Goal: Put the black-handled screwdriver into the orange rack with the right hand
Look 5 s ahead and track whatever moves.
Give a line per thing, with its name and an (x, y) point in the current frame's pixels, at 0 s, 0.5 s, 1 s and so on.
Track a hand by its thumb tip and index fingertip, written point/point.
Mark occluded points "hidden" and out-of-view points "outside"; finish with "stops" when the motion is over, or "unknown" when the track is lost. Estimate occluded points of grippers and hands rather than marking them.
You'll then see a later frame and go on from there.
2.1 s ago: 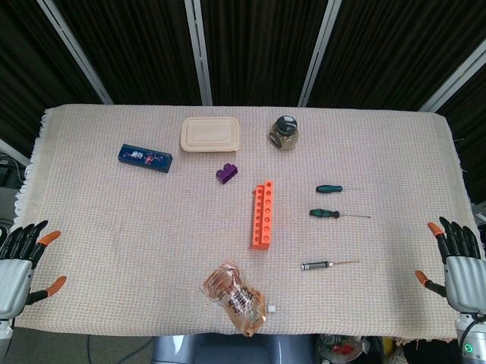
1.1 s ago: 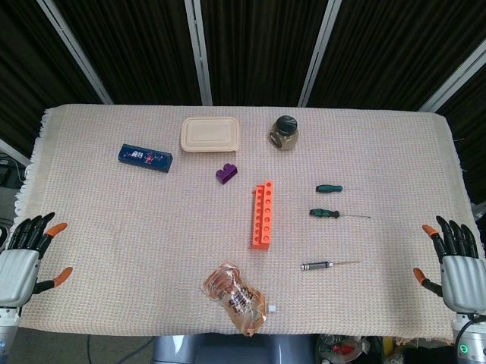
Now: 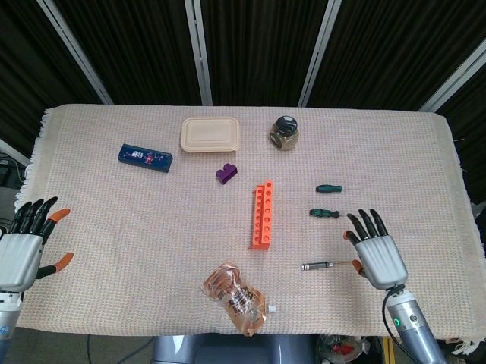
black-handled screwdriver: (320, 265) (320, 265) (320, 265) (320, 265) (320, 265) (320, 263) (316, 257) (307, 249) (301, 232) (293, 220) (280, 212)
left robot hand: (72, 254)/(69, 210) (76, 248)/(73, 205) (79, 247)/(77, 204) (81, 245)/(79, 202) (82, 244)/(80, 201) (80, 244)/(78, 202) (79, 246)/(77, 204) (82, 252)/(81, 209) (87, 258)/(87, 215) stops
right robot hand: (354, 262)/(345, 236) (335, 268)/(324, 246) (320, 269)/(312, 252) (312, 269)/(306, 256) (308, 270)/(303, 260) (306, 269)/(302, 261) (304, 265)/(299, 256) (300, 256)/(298, 246) (301, 235)/(299, 224) (295, 221)/(293, 210) (283, 213)/(281, 201)

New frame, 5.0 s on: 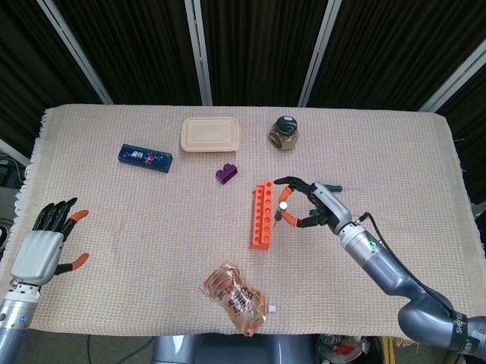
black-handled screwdriver: (280, 212) (274, 211) (271, 211) (269, 214) (270, 218) (271, 220) (270, 222) (270, 222) stops
left robot hand: (88, 255)/(88, 212) (86, 254)/(86, 212) (85, 255)/(84, 212) (85, 255)/(83, 212) (84, 254)/(82, 212) (83, 254)/(81, 212) (83, 255)/(81, 212) (82, 255)/(80, 212) stops
right robot hand: (283, 213)/(281, 201) (276, 213)/(273, 201) (272, 212)/(270, 200) (270, 215)/(268, 204) (270, 221)/(268, 210) (271, 222)/(269, 212) (271, 224)/(269, 213) (270, 224)/(268, 214) (270, 225)/(268, 214) (271, 226)/(267, 213) (273, 232)/(271, 197)

